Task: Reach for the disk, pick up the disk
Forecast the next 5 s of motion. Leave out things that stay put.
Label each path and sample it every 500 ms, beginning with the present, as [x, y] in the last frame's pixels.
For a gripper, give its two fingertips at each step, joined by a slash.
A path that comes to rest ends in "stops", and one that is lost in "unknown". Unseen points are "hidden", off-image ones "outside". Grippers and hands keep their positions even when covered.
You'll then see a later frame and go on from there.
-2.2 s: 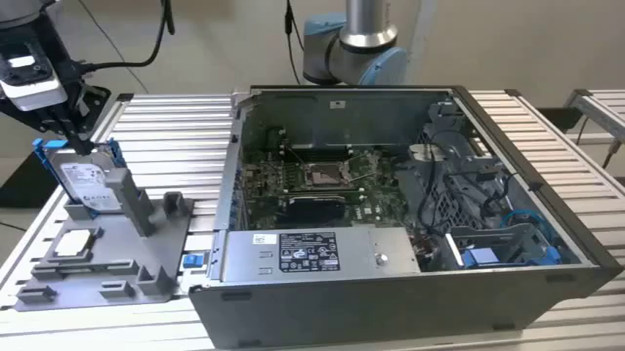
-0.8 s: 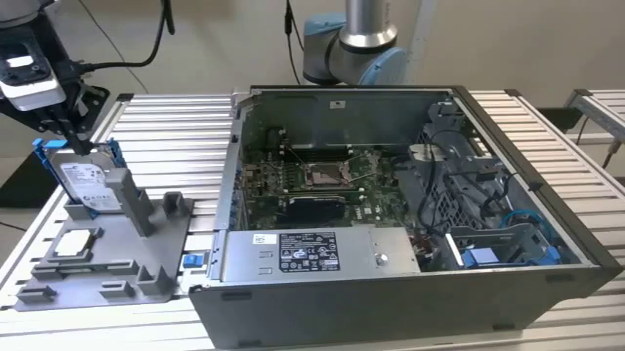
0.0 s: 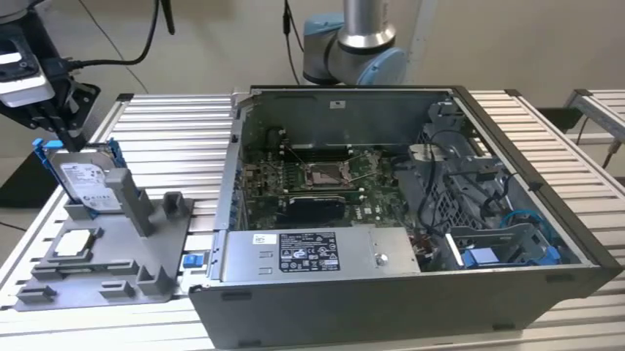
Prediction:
gripper: [79, 148]/[79, 148] [71, 143]/[71, 143] [64, 139]/[64, 139] [58, 137]/[58, 137] [53, 137]/[53, 137] stops

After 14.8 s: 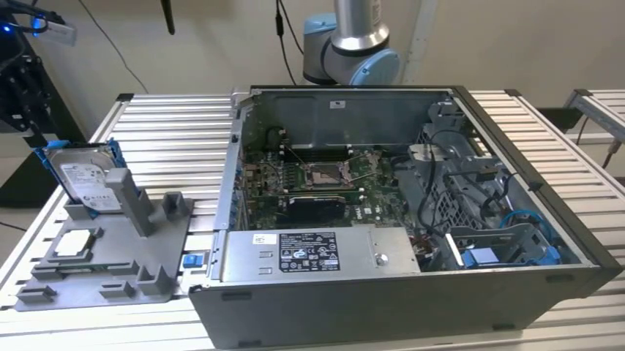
gripper: [54, 115]/[29, 150] [54, 115]/[29, 150] [54, 115]/[29, 151] [57, 117]/[32, 152] [63, 120]/[38, 155] [63, 120]/[38, 156] [63, 121]/[39, 156] [64, 122]/[40, 158] [65, 124]/[41, 159] stops

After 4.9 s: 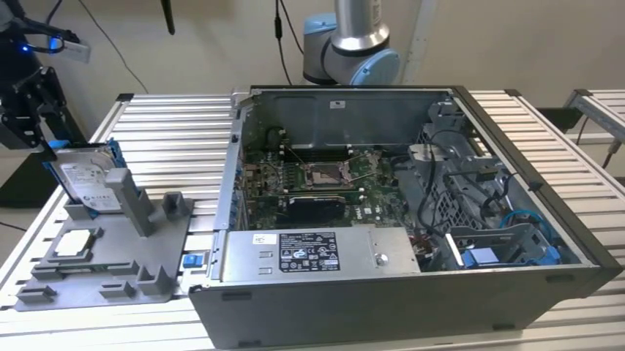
gripper: [67, 126]/[43, 162] [67, 127]/[44, 163] [69, 129]/[45, 165] [71, 131]/[48, 167] [74, 135]/[52, 171] [77, 139]/[55, 175] [79, 143]/[58, 179] [82, 147]/[61, 183] stops

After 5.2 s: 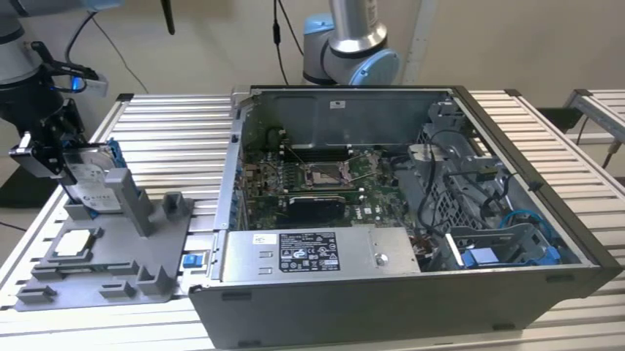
gripper: [85, 150]/[65, 186] [85, 150]/[65, 186] [79, 173]/[79, 173] [79, 173]/[79, 173] [79, 173]/[79, 173] [79, 173]/[79, 173] [79, 173]/[79, 173] [79, 173]/[79, 173] [78, 172]/[78, 172] [75, 166]/[75, 166] [72, 162]/[72, 162]

